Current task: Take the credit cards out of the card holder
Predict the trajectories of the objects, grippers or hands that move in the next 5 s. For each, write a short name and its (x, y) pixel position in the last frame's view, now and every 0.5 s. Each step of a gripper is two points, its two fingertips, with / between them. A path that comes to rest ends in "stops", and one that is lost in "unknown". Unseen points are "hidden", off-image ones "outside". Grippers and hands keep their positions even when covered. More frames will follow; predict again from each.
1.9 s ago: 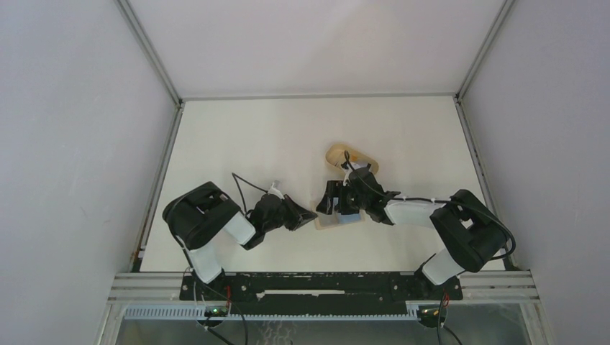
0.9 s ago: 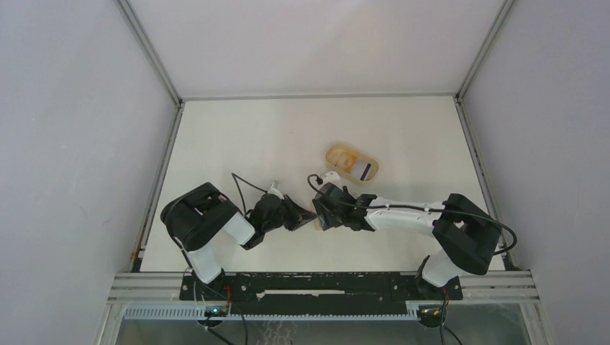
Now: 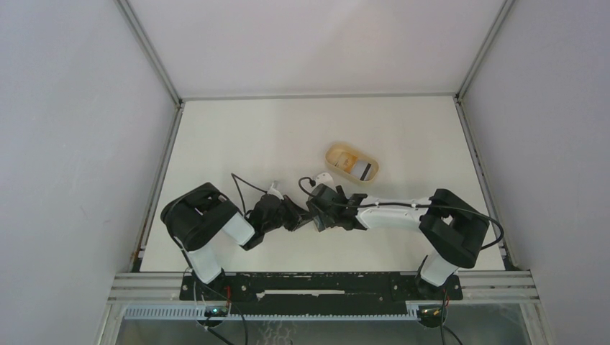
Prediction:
robot's right gripper: (322, 220)/(339, 211) (332, 216)/(351, 207) (347, 207)/(370, 200) (358, 195)/(384, 192) (326, 214)/(342, 215) (320, 212)/(333, 214) (320, 210)/(330, 214) (318, 215)/(327, 218) (310, 220)/(319, 223) (322, 216)/(332, 219) (335, 217)/(340, 219)

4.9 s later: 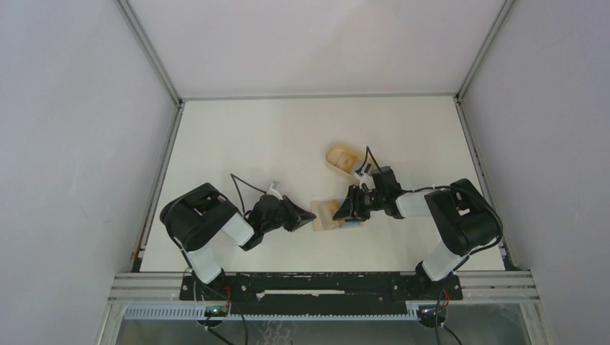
tan card holder with blue sleeves: (337, 213) (337, 213) (336, 214) (335, 215) (332, 216) (332, 216) (332, 216) (331, 216) (329, 217) (317, 207) (305, 196)
gold credit card: (335, 213) (335, 213) (352, 200) (362, 180) (360, 158) (351, 159) stops
robot's left gripper: (314, 216)/(314, 216) (314, 216)/(314, 216) (314, 217)/(314, 217) (313, 218)/(313, 218) (309, 219)/(309, 219) (309, 219)/(309, 219) (309, 219)/(309, 219) (309, 219)/(309, 219) (307, 220)/(307, 220) (299, 213)/(299, 213) (292, 192)/(292, 192)
robot's right gripper: (334, 217)/(339, 219) (342, 219)/(342, 219) (361, 206)/(361, 206) (368, 189)/(368, 189) (365, 164)/(365, 164) (354, 164)/(354, 164) (352, 161)/(352, 161) (347, 162)/(350, 165) (345, 150)/(356, 160) (338, 166)/(359, 170) (339, 182)/(358, 182)

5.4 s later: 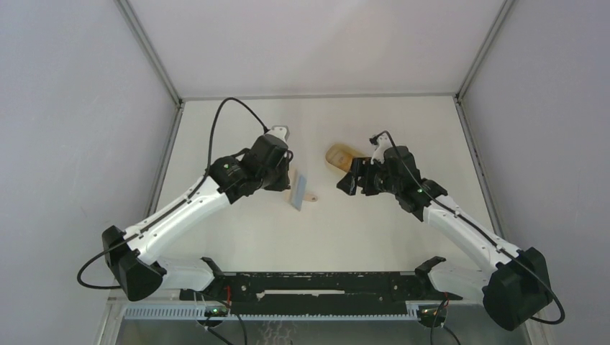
tan card holder with blue sleeves: (296, 189) (282, 180) (279, 169) (286, 158) (291, 147) (292, 141) (293, 139) (293, 138) (296, 135) (301, 132) (308, 134)
robot's left gripper: (288, 181)/(288, 181) (272, 167)/(272, 167) (274, 168)/(274, 168) (276, 155)/(276, 155) (276, 141)/(276, 141) (279, 138)/(279, 138) (279, 136)/(279, 136) (280, 135)/(280, 135) (281, 133)/(281, 133) (286, 128)/(286, 128) (290, 128)/(290, 128)
robot's right gripper: (339, 185)/(357, 183) (343, 186)/(362, 184) (346, 183)/(365, 182) (341, 182)/(358, 179) (333, 173)/(344, 165) (326, 173)/(336, 167) (323, 178)/(332, 171) (320, 183)/(329, 175) (317, 186)/(326, 178) (313, 191)/(323, 183) (309, 175)/(310, 166)

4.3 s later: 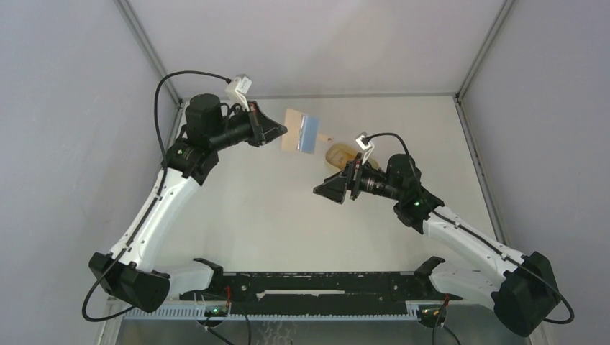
tan card holder with blue sleeves: (299, 131) (306, 133) (312, 136) (314, 133) (315, 133) (315, 134) (317, 138) (317, 141) (306, 142) (293, 156) (305, 191)
gold card with black stripe: hidden hidden hidden hidden hidden hidden hidden hidden (314, 143) (329, 147) (347, 151)
robot's left gripper: (286, 128)/(286, 128) (287, 128)/(287, 128) (293, 131)/(293, 131) (298, 132)/(298, 132) (299, 131)/(299, 131) (299, 132)/(299, 132) (297, 137)/(297, 137) (296, 139)/(296, 139) (282, 136)/(282, 136) (284, 155)/(284, 155) (296, 188)/(296, 188)
robot's right gripper: (314, 190)/(324, 182) (306, 185)/(311, 174) (322, 154)/(321, 144) (322, 145)/(318, 136) (318, 144)/(314, 136) (318, 142)/(313, 134) (317, 141)/(314, 138) (316, 140)/(316, 140) (320, 138)/(320, 138) (343, 140)/(343, 140) (359, 150)/(359, 150)

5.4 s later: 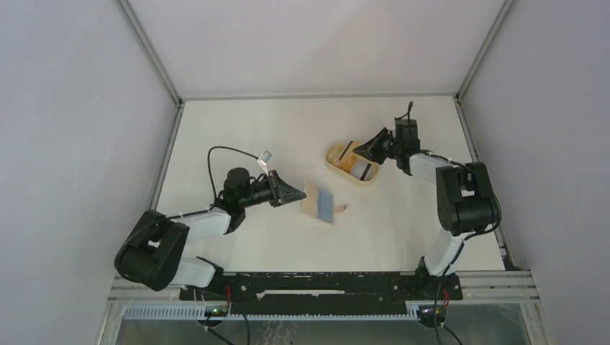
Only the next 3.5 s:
robot's left gripper: (305, 194)/(305, 194) (303, 204)/(303, 204) (295, 212)/(301, 210) (279, 200)/(298, 198) (257, 177)/(279, 174) (234, 170)/(257, 162) (219, 161)/(244, 154) (210, 159)/(235, 151)
robot's right gripper: (354, 150)/(354, 150) (351, 156)/(351, 156) (348, 153)/(349, 154) (347, 151)/(356, 159) (360, 149)/(371, 158) (352, 156)/(373, 164) (355, 149)/(377, 155) (361, 147)/(383, 154)

